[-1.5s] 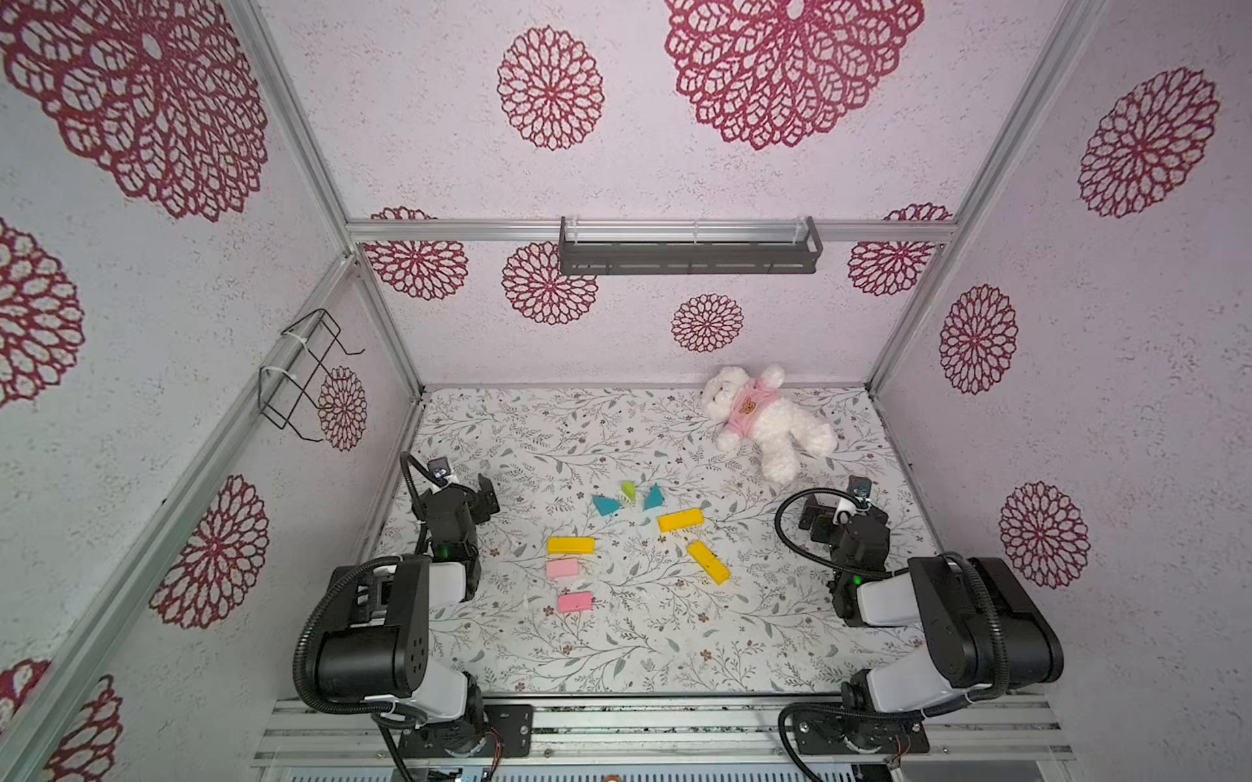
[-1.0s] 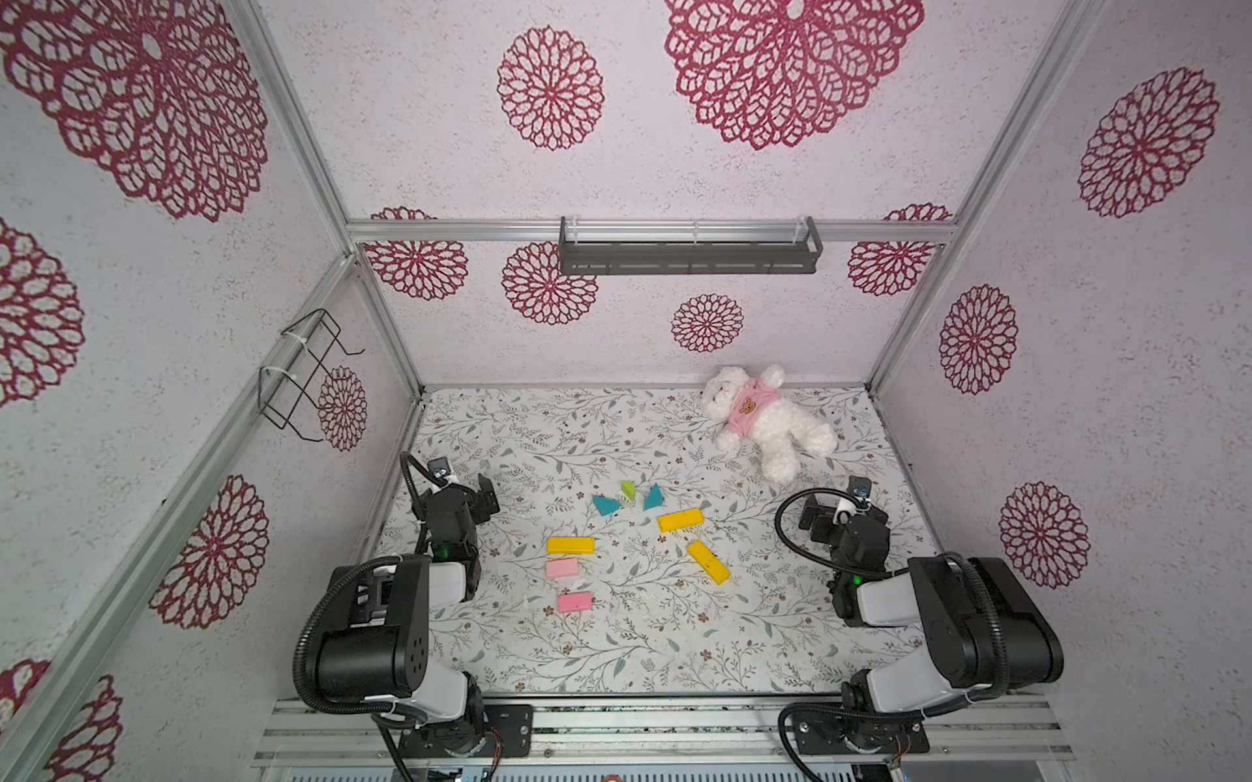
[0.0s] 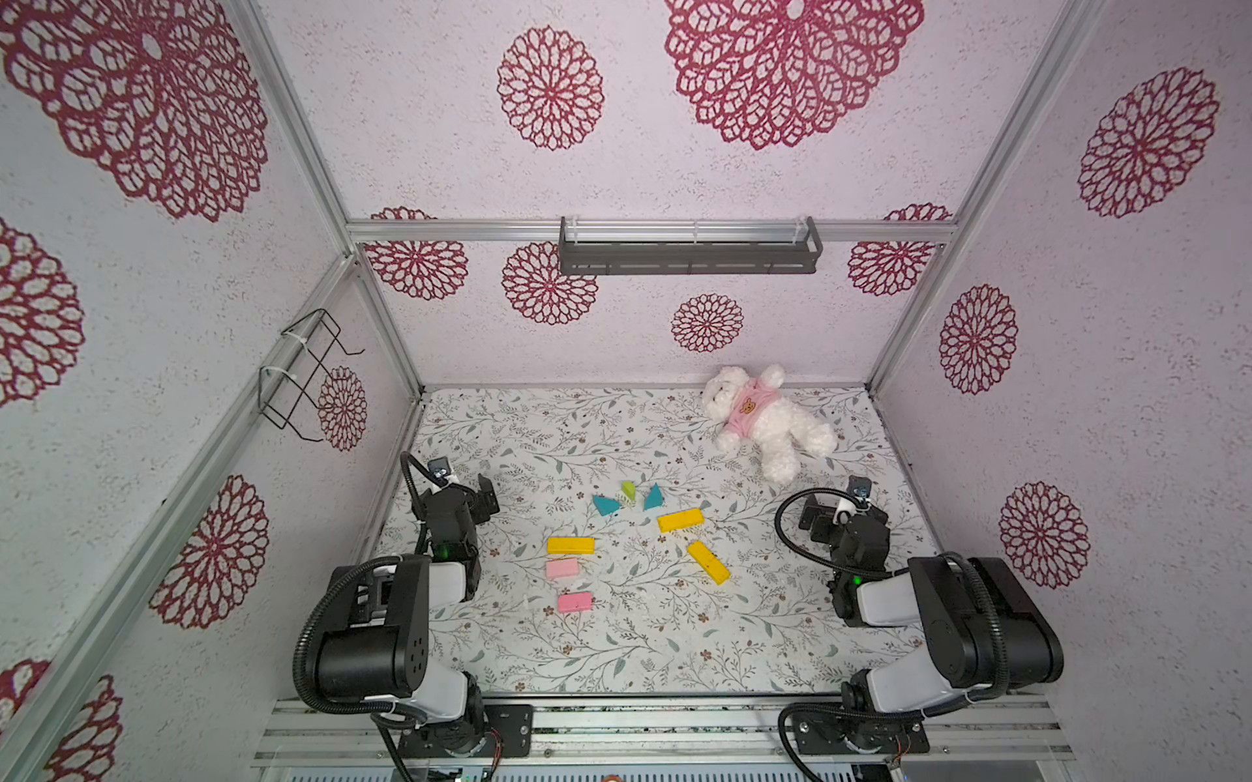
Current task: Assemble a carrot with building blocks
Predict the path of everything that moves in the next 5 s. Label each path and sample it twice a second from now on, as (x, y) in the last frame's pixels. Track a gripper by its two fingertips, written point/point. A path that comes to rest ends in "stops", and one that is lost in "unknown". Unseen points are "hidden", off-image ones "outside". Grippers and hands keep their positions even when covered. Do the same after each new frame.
robot's left gripper: (429, 492)/(478, 478) (423, 434)/(478, 424) (399, 381)/(447, 349) (467, 424)/(501, 395) (475, 428)/(506, 397) (491, 431)/(519, 402) (526, 447)/(555, 421) stops
robot's right gripper: (815, 494)/(865, 504) (810, 478)/(860, 486) (809, 428)/(843, 436) (715, 504)/(724, 502) (697, 554)/(717, 543) (679, 534)/(700, 523) (663, 515)/(692, 499) (642, 493)/(675, 479) (644, 481)/(663, 477) stops

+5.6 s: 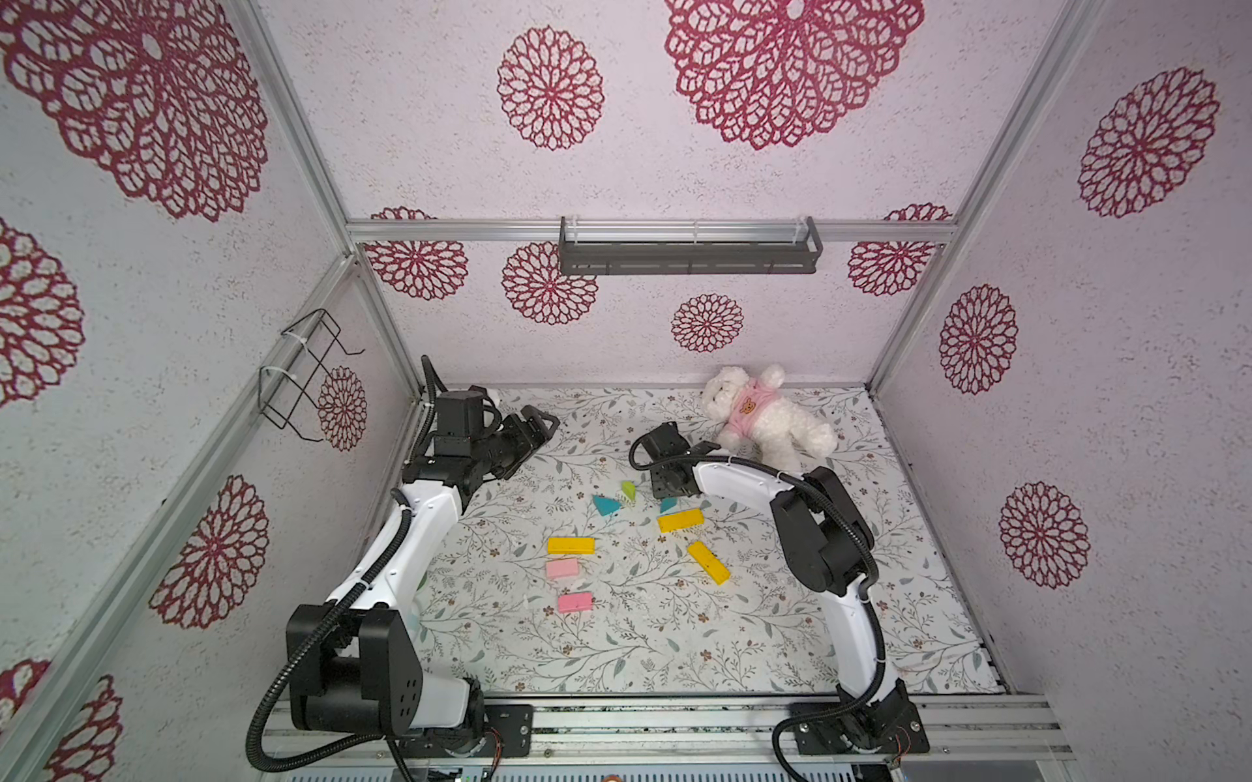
robot's right gripper: (662, 478)/(685, 476) (669, 477)/(692, 475) (636, 471)/(664, 462) (612, 473)/(631, 467) (616, 480)/(630, 474) (617, 482)/(630, 476) (620, 483)/(627, 479) (631, 493)/(637, 489) (635, 502)/(649, 491) (642, 499)/(655, 487) (646, 490)/(660, 478)

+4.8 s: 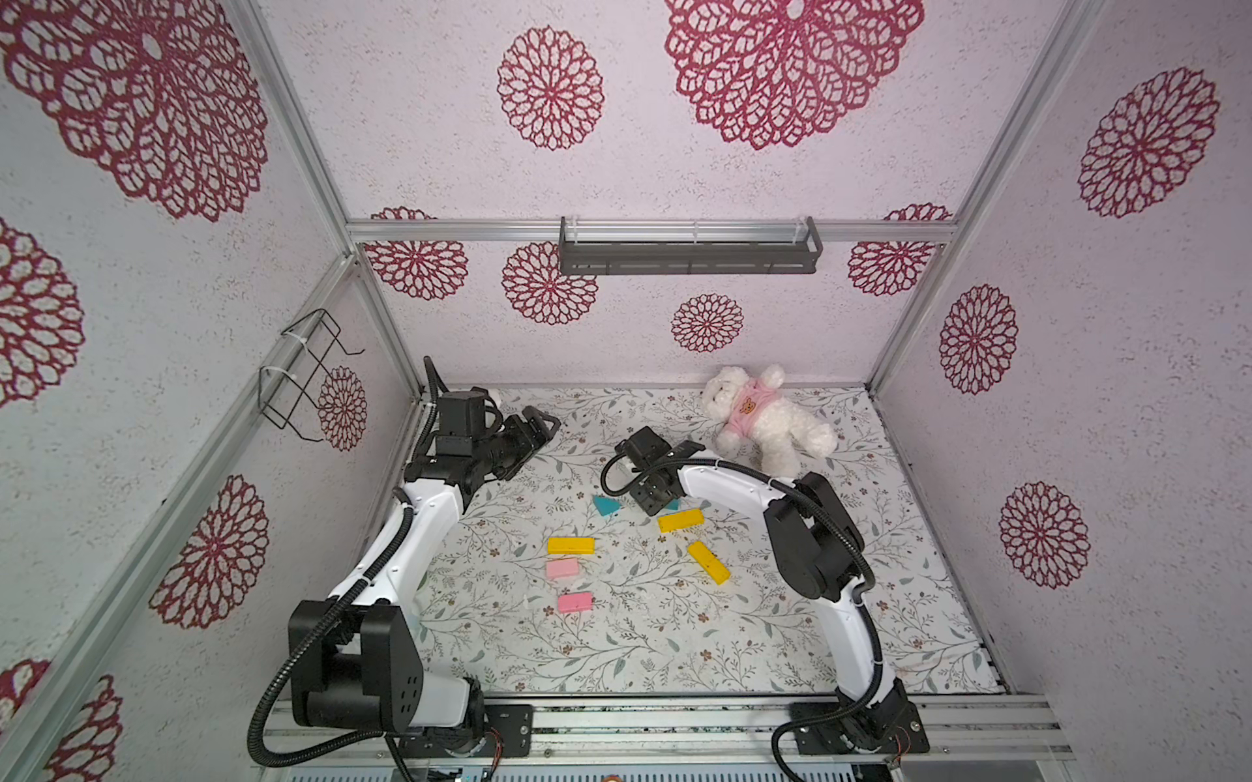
robot's left gripper: (532, 450)/(559, 422) (529, 456)/(557, 429) (500, 452)/(526, 421) stops
robot's right gripper: (645, 495)/(659, 484) (632, 477)/(651, 462) (587, 503)/(605, 485) (594, 498)/(604, 489) (595, 501)/(610, 490) (602, 503)/(614, 495) (604, 500)/(614, 493) (608, 471)/(618, 465) (612, 478)/(622, 472) (617, 484)/(628, 478) (621, 487)/(631, 481)

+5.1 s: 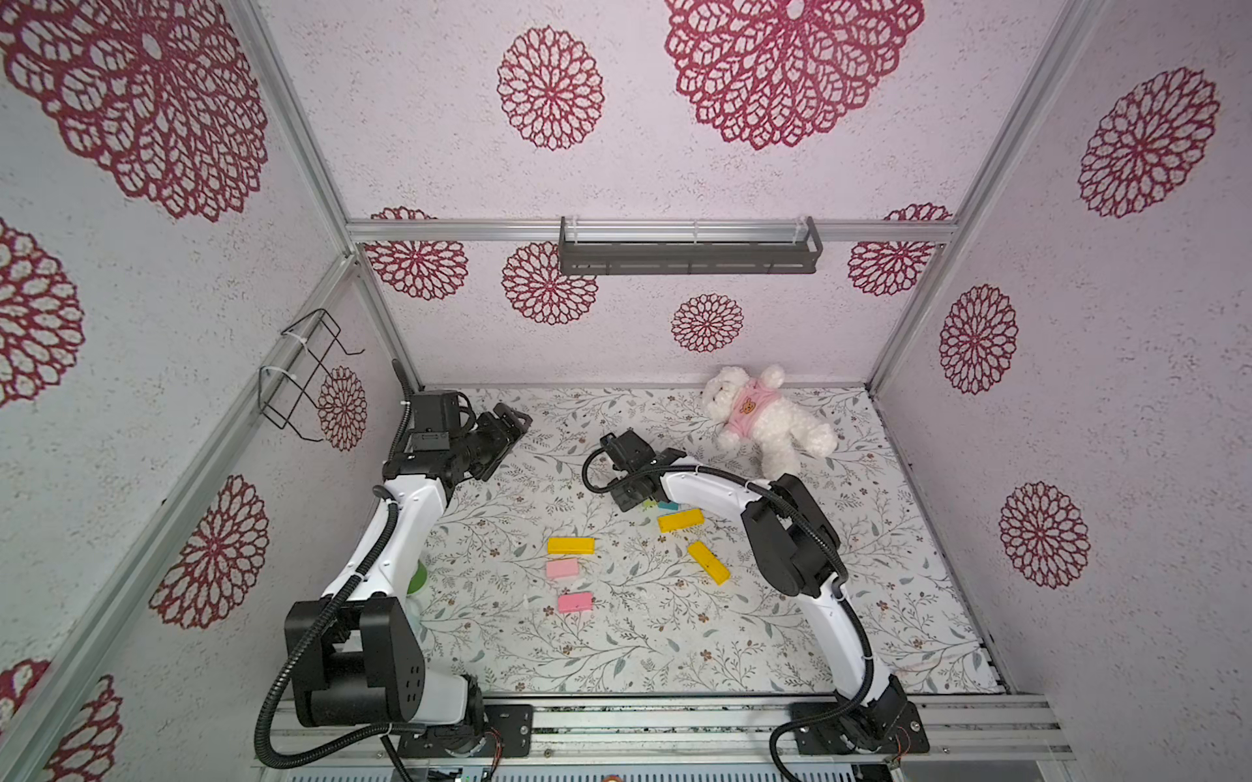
long yellow block: (681, 520) (681, 520) (681, 520) (681, 520) (681, 520) (681, 520) (676, 520) (666, 519) (657, 516) stops
robot's right gripper: (621, 487)/(631, 481) (620, 488)/(630, 482) (619, 495)/(629, 488) (616, 500)/(631, 488) (653, 495)/(675, 481) (688, 526)/(712, 513) (678, 524)/(700, 511) (665, 528)/(687, 516) (655, 519)/(678, 509) (651, 516)/(675, 507) (662, 490)/(690, 480)

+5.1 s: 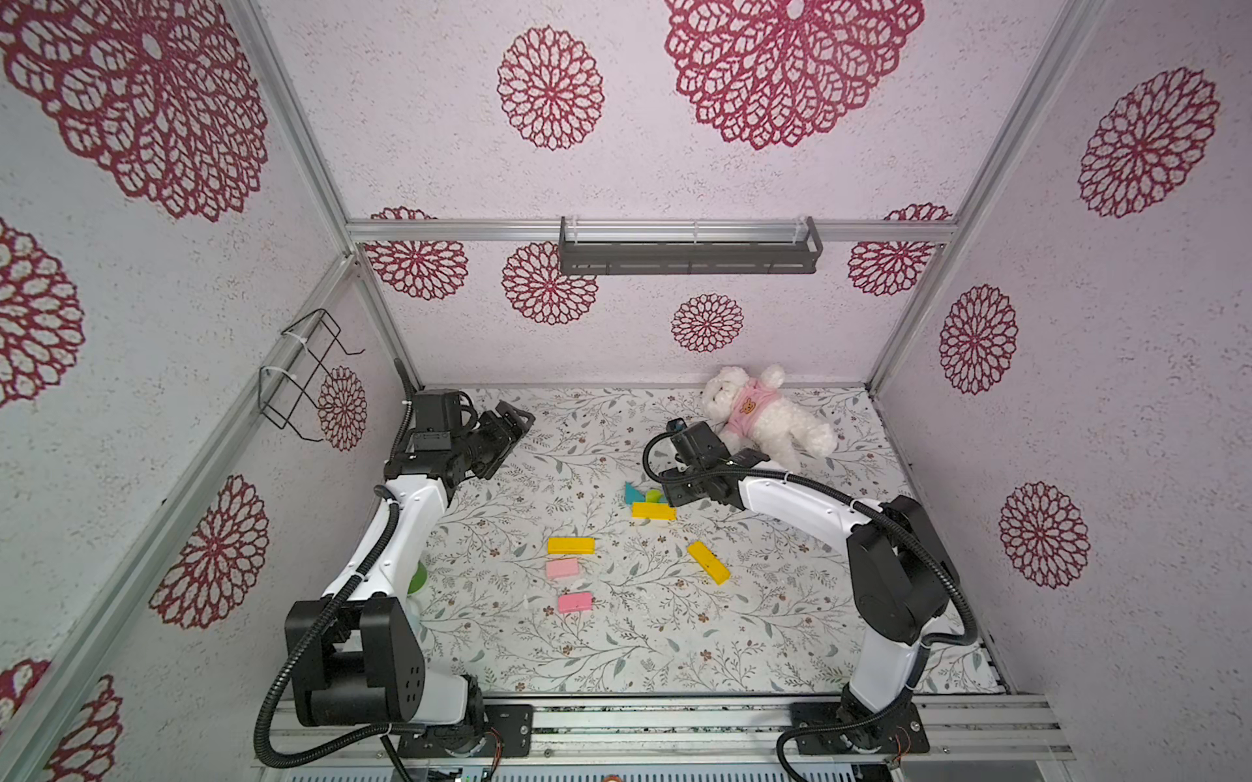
robot's right gripper: (665, 482)/(694, 473) (661, 476)/(689, 465) (657, 479)/(684, 467) (657, 480)/(683, 468) (657, 481)/(684, 469) (659, 485)/(685, 473) (657, 482)/(683, 470) (656, 482)/(681, 471) (659, 480)/(684, 468) (670, 503)/(690, 496) (662, 515)/(681, 508)

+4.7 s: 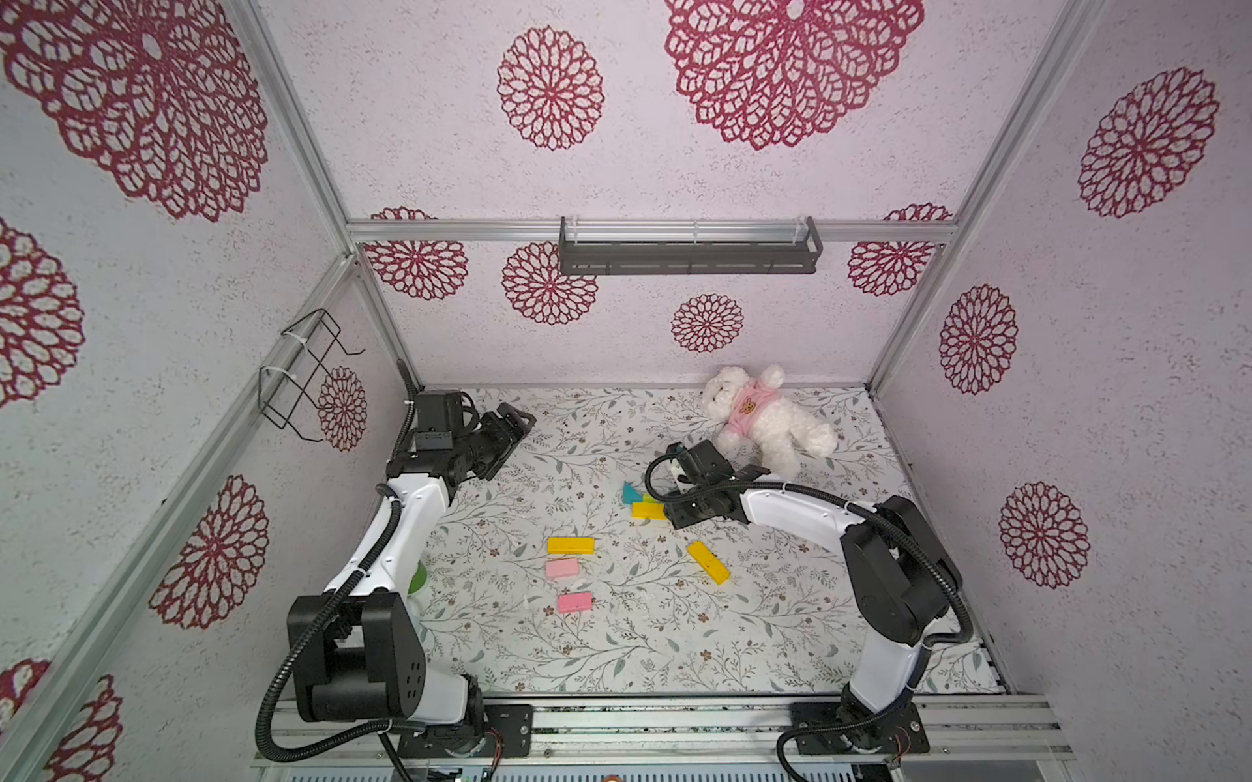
long yellow block: (708, 561) (708, 561) (708, 561) (708, 561) (708, 561) (708, 561) (708, 561) (708, 561) hidden hidden (659, 551)
robot's right gripper: (666, 509)/(686, 503) (661, 515)/(680, 509) (660, 517)/(679, 511) (658, 517)/(677, 511) (656, 518)/(675, 512) (656, 516)/(675, 510) (688, 541)/(712, 531) (706, 576)/(726, 566) (701, 565)/(712, 558) (654, 558)/(664, 550) (664, 563)/(683, 547)

